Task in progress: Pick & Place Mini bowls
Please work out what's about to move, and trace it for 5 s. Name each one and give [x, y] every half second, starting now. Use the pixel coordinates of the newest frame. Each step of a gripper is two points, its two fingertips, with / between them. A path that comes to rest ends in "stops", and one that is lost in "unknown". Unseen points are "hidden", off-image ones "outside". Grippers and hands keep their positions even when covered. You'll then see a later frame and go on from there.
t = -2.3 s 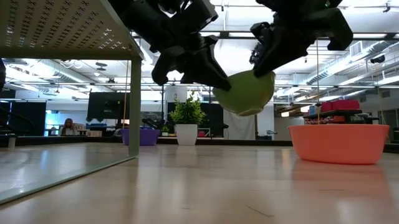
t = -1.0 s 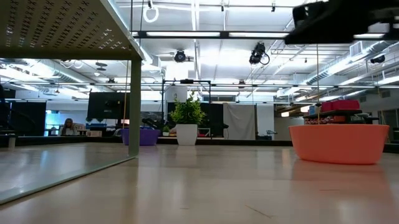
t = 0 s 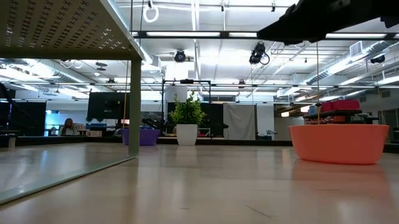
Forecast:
robot's right gripper: [258, 34]/[258, 35] [254, 44]/[253, 45] [257, 49]/[256, 49] [254, 42]/[254, 43] stops

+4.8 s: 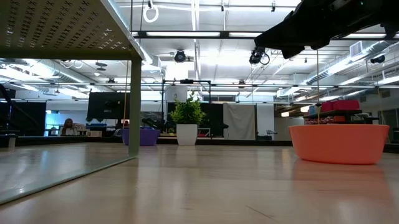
orange bowl: [339, 143] [339, 143] [339, 143] [339, 143] [339, 143] [338, 140] [334, 122] hidden hidden hidden hidden
robot's left gripper: outside outside outside [300, 51]/[300, 50] [314, 113]/[311, 115] [317, 130]/[313, 136] [328, 125]/[328, 125] outside outside outside outside
robot's right gripper: [256, 41]/[255, 42] [259, 22]/[258, 23] outside outside outside outside outside outside outside outside outside

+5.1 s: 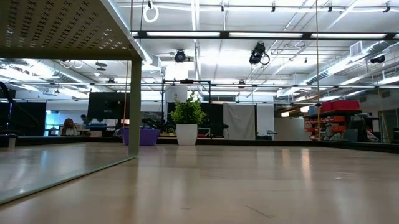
robot's left gripper: outside outside outside outside [251, 47]/[251, 40] [206, 74]/[206, 72] [160, 87]/[161, 86] [146, 107]/[148, 107] [144, 123]/[145, 126] [143, 129]/[144, 132] [144, 131]/[144, 131]
robot's right gripper: outside outside outside outside outside outside outside/[379, 7] [274, 73]/[274, 75] [269, 84]/[269, 85] [270, 87]/[271, 88] [270, 88]/[271, 89]

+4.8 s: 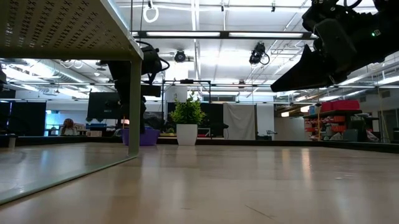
purple bowl: [140, 137] [145, 134] [175, 67] [132, 2] hidden hidden hidden hidden hidden hidden hidden
robot's left gripper: [144, 130]/[144, 132] [146, 128]/[146, 128] [169, 61]/[169, 61] outside outside outside outside outside [275, 45]/[275, 45] [244, 68]/[244, 67] [209, 38]/[209, 37]
robot's right gripper: [270, 87]/[271, 88] [270, 88]/[271, 89] [270, 87]/[270, 88] [268, 82]/[269, 84] [266, 78]/[266, 79] [264, 72]/[265, 74] [270, 64]/[270, 66] outside outside outside outside

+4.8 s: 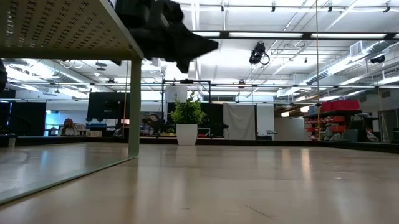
purple bowl: hidden hidden hidden hidden [317, 126] [252, 67] [237, 55] [228, 55] [227, 35] [235, 12] hidden
robot's left gripper: [220, 46]/[220, 46] [209, 41]/[209, 41] [208, 44]/[208, 44] [208, 45]/[208, 44] [213, 30]/[212, 27] [220, 27]/[208, 19] [220, 31]/[210, 26] [213, 39]/[210, 38] [216, 34]/[216, 34] outside outside
robot's right gripper: outside outside outside outside outside [281, 41]/[281, 42] [257, 38]/[256, 39] [249, 36]/[248, 37] outside outside outside

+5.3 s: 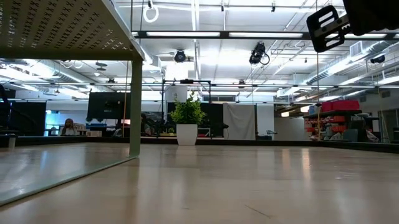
robot's left gripper: outside outside outside outside outside outside outside outside outside [96, 19]/[96, 19] [95, 23]/[95, 23]
robot's right gripper: outside outside outside outside outside outside [325, 11]/[323, 12] [324, 17]/[322, 18] [333, 21]/[331, 22] [323, 24]/[322, 25] [323, 24]/[322, 25]

